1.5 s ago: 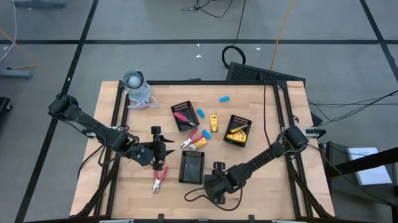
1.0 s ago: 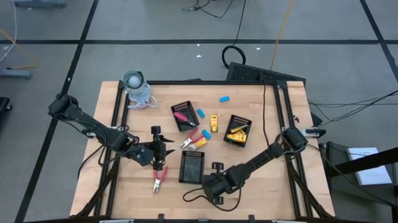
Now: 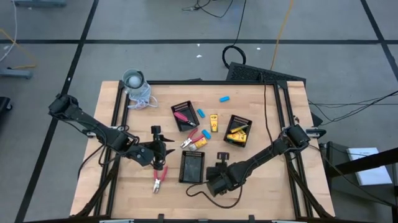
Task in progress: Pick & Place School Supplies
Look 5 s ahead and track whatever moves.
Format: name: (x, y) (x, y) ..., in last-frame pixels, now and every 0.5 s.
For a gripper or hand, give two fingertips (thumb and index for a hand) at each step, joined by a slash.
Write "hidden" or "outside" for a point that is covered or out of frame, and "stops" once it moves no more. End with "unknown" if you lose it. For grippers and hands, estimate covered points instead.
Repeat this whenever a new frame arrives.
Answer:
robot's left gripper: (175, 141)/(175, 149) (175, 139)/(176, 147) (174, 137)/(175, 145) (175, 133)/(176, 140) (175, 133)/(176, 140) (176, 127)/(177, 135) (179, 115)/(181, 123) (179, 106)/(181, 113) stops
robot's right gripper: (216, 171)/(216, 169) (206, 170)/(206, 168) (194, 166)/(193, 164) (190, 168)/(188, 159) (192, 161)/(188, 153) (198, 136)/(196, 127) (207, 121)/(206, 113) (218, 104)/(218, 96) (222, 103)/(222, 97) (223, 102)/(224, 96) (225, 100)/(226, 93)

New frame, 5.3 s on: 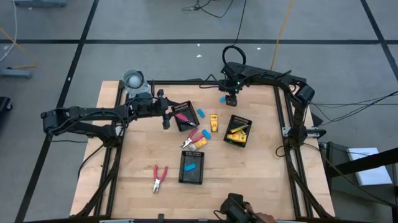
blue eraser: (225, 99) (225, 99) (225, 99) hidden hidden hidden hidden (193, 168) stops
human hand: (249, 216)/(245, 203) (245, 217)/(242, 206) (240, 220)/(238, 210) (240, 220)/(238, 209) outside outside outside outside outside outside outside
robot's right gripper: (225, 100)/(225, 92) (224, 105)/(224, 98) (224, 103)/(224, 101) (224, 98)/(224, 97) (216, 105)/(216, 103) (204, 145)/(203, 143) (195, 168)/(194, 166) (194, 168)/(190, 160) (197, 157)/(194, 147) (205, 138)/(203, 129) (206, 140)/(204, 131)

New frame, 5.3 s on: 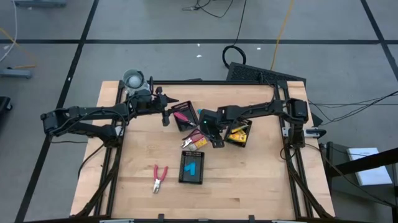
robot's right gripper: (208, 140)/(207, 132) (208, 139)/(207, 130) (208, 139)/(207, 132) (208, 138)/(208, 136) (206, 130)/(206, 129) (206, 129)/(206, 129) (205, 131)/(205, 123) (205, 132)/(205, 125) (205, 133)/(205, 126) (204, 129)/(204, 128) (204, 132)/(204, 131)

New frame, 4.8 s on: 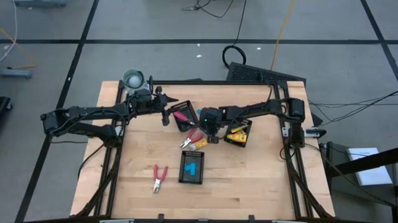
blue eraser: hidden (199, 144) (194, 154) (188, 165) (186, 167) stops
robot's right gripper: (205, 130)/(205, 129) (202, 141)/(202, 140) (199, 162)/(198, 162) (196, 164)/(195, 162) (191, 156)/(190, 154) (199, 119)/(200, 113) (199, 114)/(201, 107) (200, 114)/(202, 107) (200, 117)/(202, 110) (200, 116)/(200, 115) (202, 109)/(202, 109)

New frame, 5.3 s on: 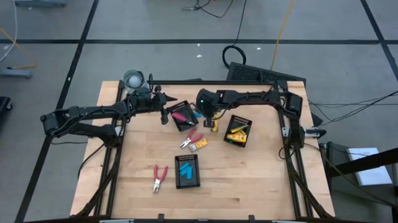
robot's right gripper: (202, 113)/(202, 113) (201, 118)/(201, 110) (199, 119)/(198, 111) (200, 119)/(199, 113) (200, 116)/(200, 116) (202, 116)/(202, 116) (198, 121)/(198, 115) (197, 119)/(195, 112) (199, 122)/(198, 115) (198, 118)/(198, 116) (203, 113)/(203, 112)

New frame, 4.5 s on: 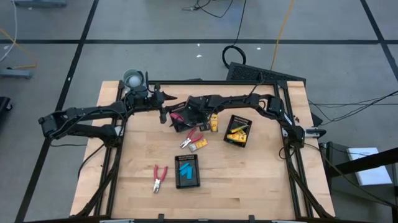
robot's left gripper: (177, 98)/(179, 105) (173, 95)/(175, 102) (169, 97)/(171, 104) (169, 96)/(171, 103) (169, 96)/(171, 103) (169, 96)/(171, 103) (170, 98)/(171, 105) (171, 103)/(172, 110) stops
robot's right gripper: (198, 118)/(198, 116) (203, 113)/(203, 112) (199, 113)/(199, 112) (192, 161)/(192, 160) (190, 167)/(189, 166) (190, 166)/(188, 159) (197, 130)/(197, 121) (208, 116)/(212, 109) (210, 120)/(215, 114) (213, 123)/(219, 118) (209, 126)/(215, 121)

